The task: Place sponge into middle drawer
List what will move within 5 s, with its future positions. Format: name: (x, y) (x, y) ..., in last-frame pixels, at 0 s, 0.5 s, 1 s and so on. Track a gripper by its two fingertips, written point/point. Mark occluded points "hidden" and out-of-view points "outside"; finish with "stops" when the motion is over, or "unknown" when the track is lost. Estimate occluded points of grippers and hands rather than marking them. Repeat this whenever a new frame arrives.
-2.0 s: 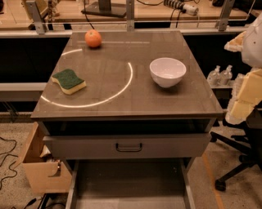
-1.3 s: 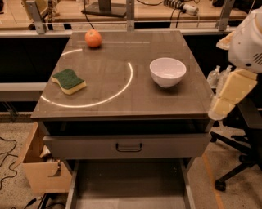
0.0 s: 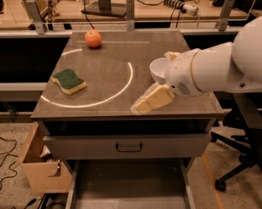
robot gripper: (133, 111)/(165, 54) (119, 94)/(158, 39) (112, 90)/(154, 37) (102, 91)/(143, 42) (84, 93)/(126, 50) (75, 94)/(116, 53) (63, 95)/(104, 55) (55, 96)/(95, 58) (49, 98)/(88, 62) (47, 101)/(86, 67) (47, 98)/(77, 72)

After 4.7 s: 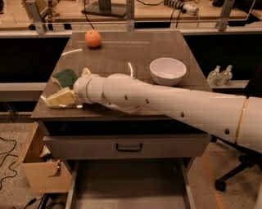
green and yellow sponge: (68, 81) (63, 81) (60, 81) (59, 80) (59, 80) (64, 78) (76, 80) (92, 87) (107, 102) (120, 119) (121, 123)
robot gripper: (46, 102)/(85, 69) (47, 95)/(73, 74) (49, 91)/(68, 77) (50, 90)/(65, 77) (50, 89)/(65, 77) (57, 88)/(72, 75) (72, 92)/(84, 76) (90, 100)/(99, 81) (106, 117)/(114, 95) (121, 136)/(128, 111) (122, 141)/(129, 115)

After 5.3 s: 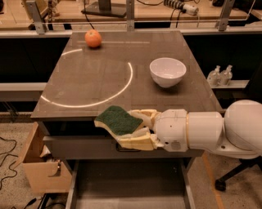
green and yellow sponge: (118, 122) (127, 133) (142, 147) (154, 160) (162, 176) (159, 182) (153, 184) (147, 189) (137, 197) (130, 203) (127, 205)
robot gripper: (118, 139)/(126, 113) (129, 149)/(134, 125) (146, 162)/(147, 139) (158, 175)/(158, 151) (167, 190)/(165, 167) (163, 196)/(161, 173) (158, 198)/(156, 175) (151, 202)/(150, 181) (142, 206)/(141, 189) (135, 207)/(133, 195) (133, 207)/(131, 196)

